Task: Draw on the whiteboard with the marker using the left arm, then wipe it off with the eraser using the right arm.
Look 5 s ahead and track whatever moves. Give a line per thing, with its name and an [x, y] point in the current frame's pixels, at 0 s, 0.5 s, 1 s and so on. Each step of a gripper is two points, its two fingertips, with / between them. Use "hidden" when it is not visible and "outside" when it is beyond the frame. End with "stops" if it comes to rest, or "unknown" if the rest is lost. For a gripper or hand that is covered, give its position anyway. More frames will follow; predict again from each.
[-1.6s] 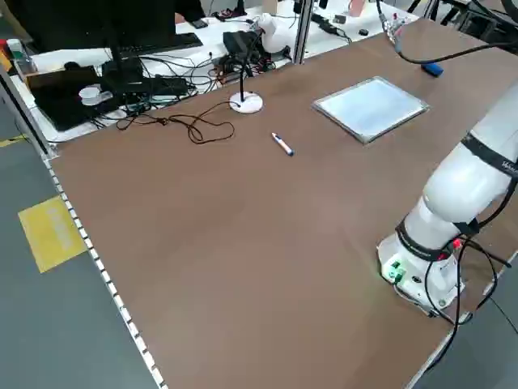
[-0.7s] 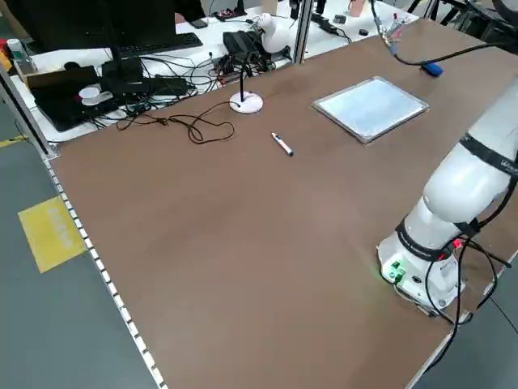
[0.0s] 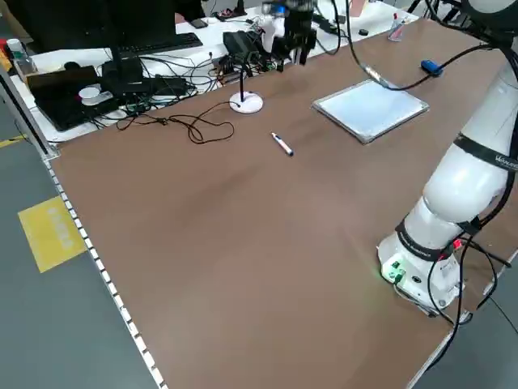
white marker with blue ends: [282, 144] [282, 144] [282, 144] [282, 144] [282, 144] [282, 144] [282, 144] [285, 141] [297, 126] [310, 110] [346, 89]
left gripper: [280, 70]/[303, 64] [279, 103]/[300, 95] [279, 127]/[297, 119] [279, 140]/[296, 133] [281, 147]/[295, 141] [283, 151]/[293, 145] [284, 151]/[292, 147] [288, 147]/[293, 144] [302, 130]/[306, 127] [316, 113]/[319, 109] [350, 91]/[354, 86]

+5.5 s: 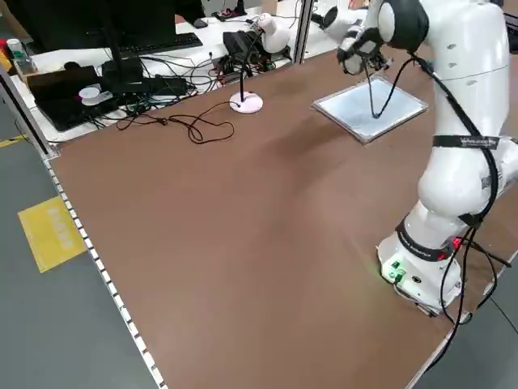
left gripper: [385, 69]/[388, 63] [388, 76]/[391, 70] [390, 83]/[393, 78] [391, 88]/[394, 83] [389, 90]/[392, 85] [387, 93]/[390, 88] [384, 94]/[387, 89] [381, 94]/[385, 89] [379, 94]/[382, 89] [375, 94]/[379, 89] [372, 93]/[376, 88]

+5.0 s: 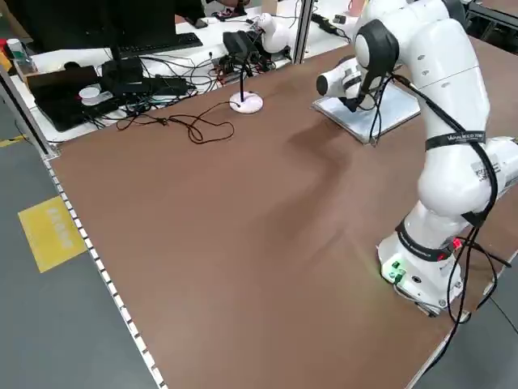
white marker with blue ends: hidden hidden [367, 73] [352, 76] [336, 78] [321, 81] [305, 99] [290, 116] [284, 128] [283, 137] [284, 140]
left gripper: [372, 93]/[376, 88] [371, 83]/[375, 78] [370, 72]/[374, 67] [355, 76]/[359, 71] [341, 80]/[344, 75] [326, 84]/[329, 79] [310, 103]/[314, 98] [294, 121]/[298, 117] [287, 134]/[292, 130] [285, 143]/[291, 139] [286, 146]/[292, 142]

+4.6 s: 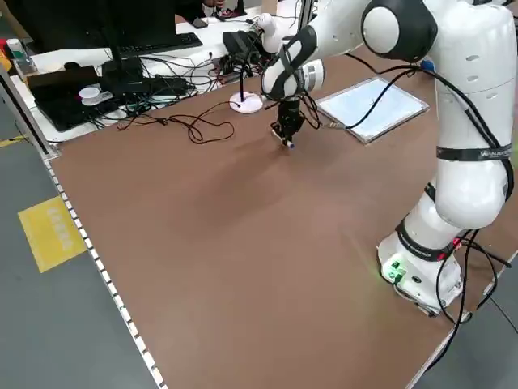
blue eraser: [431, 68] [431, 68] [431, 68] [431, 68] [431, 68] [431, 68] [431, 68] [431, 68] [427, 65] [419, 59] [411, 58]
left gripper: [285, 145]/[291, 141] [286, 146]/[293, 143] [286, 147]/[295, 144] [283, 147]/[296, 142] [275, 124]/[293, 118] [268, 95]/[290, 89] [262, 56]/[287, 53] [271, 31]/[296, 28] [280, 20]/[306, 17] [289, 18]/[316, 15] [296, 18]/[324, 14]
right gripper: outside outside outside outside outside [427, 67]/[437, 62] [429, 69]/[435, 64] [430, 68]/[435, 64] [425, 65]/[431, 61] [416, 59]/[422, 55] [408, 58]/[414, 54]

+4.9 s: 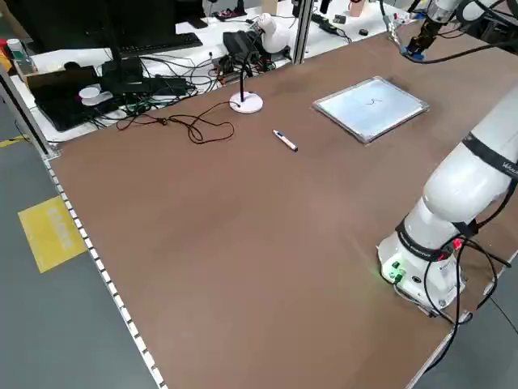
blue eraser: [413, 55] [404, 68] [396, 80] [389, 91] [389, 95] [386, 97] [382, 99] [378, 102] [376, 103] [376, 102] [381, 79]
left gripper: [295, 17]/[324, 13] [296, 20]/[324, 16] [297, 22]/[325, 19] [298, 25]/[325, 22] [297, 26]/[325, 23] stops
right gripper: [410, 55]/[416, 51] [402, 68]/[408, 64] [394, 80]/[400, 76] [388, 91]/[393, 87] [388, 95]/[393, 91] [384, 97]/[390, 93] [380, 99]/[386, 94] [376, 101]/[382, 97] [374, 103]/[380, 98] [374, 101]/[380, 97] [380, 79]/[385, 75]

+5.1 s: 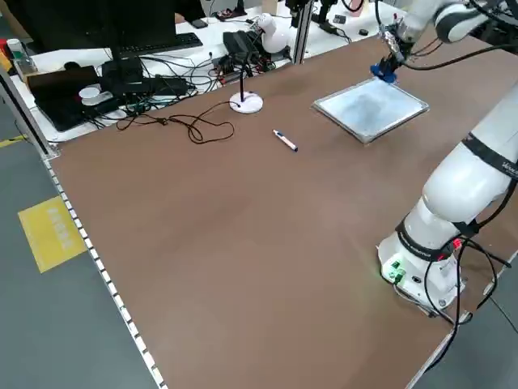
blue eraser: [383, 74] [385, 81] [387, 88] [387, 94] [382, 98] [378, 101] [376, 105] [377, 97] [381, 81] [390, 61] [405, 40]
right gripper: [381, 73]/[387, 69] [383, 80]/[389, 76] [386, 88]/[391, 84] [385, 94]/[391, 90] [381, 97]/[386, 93] [376, 101]/[382, 97] [374, 105]/[380, 100] [375, 96]/[381, 92] [378, 80]/[384, 76] [388, 60]/[394, 56] [404, 39]/[410, 35]

